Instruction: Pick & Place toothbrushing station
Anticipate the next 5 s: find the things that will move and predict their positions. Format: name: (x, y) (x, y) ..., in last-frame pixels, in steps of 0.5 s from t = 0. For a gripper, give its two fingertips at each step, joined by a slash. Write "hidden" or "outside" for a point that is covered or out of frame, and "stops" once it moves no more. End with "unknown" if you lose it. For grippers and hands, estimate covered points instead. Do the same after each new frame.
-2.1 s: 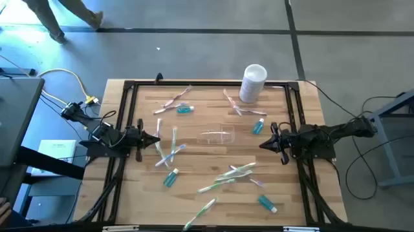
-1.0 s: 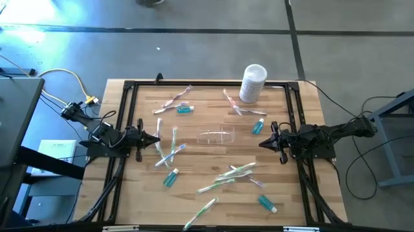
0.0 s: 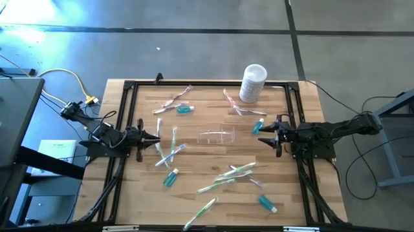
teal mouthwash bottle: (258, 126) (258, 126) (258, 126) (258, 126) (258, 126) (260, 127) (263, 129) (257, 128) (245, 127) (228, 128) (218, 129)
robot's right gripper: (257, 138)/(258, 130) (258, 128)/(262, 121) (263, 121)/(269, 119) (264, 120)/(271, 120) (259, 120)/(266, 121) (257, 120)/(264, 121) (259, 121)/(262, 120) (252, 120)/(254, 119) (234, 121)/(236, 119) (219, 127)/(219, 123) (207, 126)/(207, 123)

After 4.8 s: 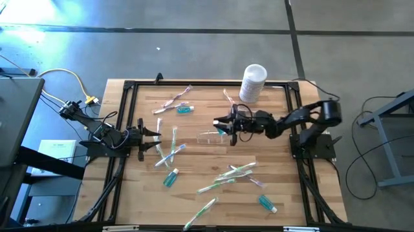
teal mouthwash bottle: (220, 128) (214, 129) (211, 131) (216, 135) hidden (217, 135) stops
wrapped purple toothbrush: (249, 111) (249, 111) (249, 111) (249, 111) (249, 111) (249, 111) (249, 111) (249, 111) (249, 111) (249, 113) (242, 114)
robot's right gripper: (214, 125)/(214, 121) (202, 128)/(202, 125) (203, 128)/(204, 125) (204, 129)/(204, 124) (203, 130)/(204, 126) (216, 124)/(216, 121) (249, 111)/(251, 108) (246, 112)/(250, 106) (247, 114)/(251, 108) (250, 111)/(251, 110) (242, 116)/(242, 116)

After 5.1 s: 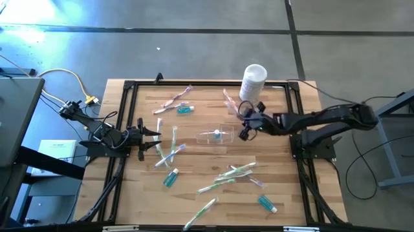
wrapped purple toothbrush: (240, 115) (234, 120) (227, 121) (221, 122) (221, 123) stops
robot's right gripper: (237, 117)/(237, 116) (230, 122)/(230, 122) (221, 121)/(222, 121) (220, 125)/(220, 125) (221, 125)/(222, 124) (221, 126)/(223, 121) (224, 124)/(227, 118) (241, 114)/(246, 110) (241, 116)/(246, 112) (238, 113)/(245, 109) (234, 113)/(241, 108)

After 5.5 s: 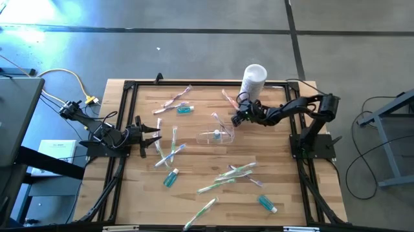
wrapped pink toothbrush: (232, 102) (234, 100) (228, 109) (227, 119) (223, 121) (218, 121) (216, 122) (216, 123) (215, 124) stops
robot's right gripper: (238, 111)/(240, 110) (239, 109)/(240, 109) (237, 115)/(237, 115) (234, 129)/(234, 129) (229, 130)/(229, 130) (224, 129)/(225, 129) (225, 130)/(225, 129) (225, 131)/(225, 130) (225, 133)/(226, 130) stops

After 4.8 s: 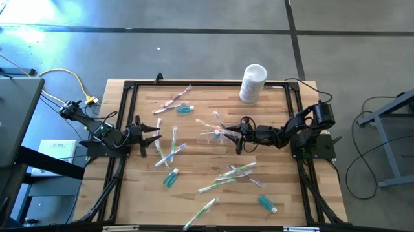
robot's left gripper: (160, 130)/(161, 137) (161, 128)/(163, 134) (167, 126)/(168, 132) (178, 119)/(179, 125) (196, 117)/(196, 122) (203, 121)/(203, 125) (203, 122)/(203, 126) (203, 124)/(203, 124) (198, 119)/(198, 119) (200, 120)/(200, 120) (208, 123)/(208, 123)
robot's right gripper: (224, 134)/(226, 129) (224, 135)/(225, 129) (226, 137)/(227, 130) (226, 137)/(227, 130) (225, 138)/(226, 132) (225, 139)/(226, 133) (225, 139)/(226, 133) (225, 139)/(226, 134) (226, 140)/(226, 135) stops

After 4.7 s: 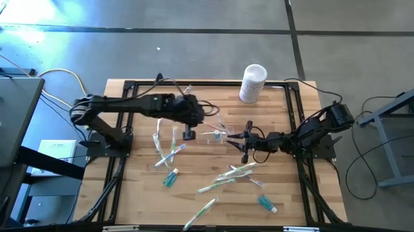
wrapped pink toothbrush: (214, 126) (219, 128) (221, 127) stops
robot's left gripper: (203, 121)/(203, 121) (211, 121)/(211, 123) (219, 119)/(219, 123) (220, 113)/(220, 121) (191, 112)/(192, 121) (183, 113)/(182, 121) (190, 101)/(191, 108) (193, 104)/(193, 110) (192, 103)/(193, 109) (191, 105)/(191, 111) (191, 106)/(191, 112)

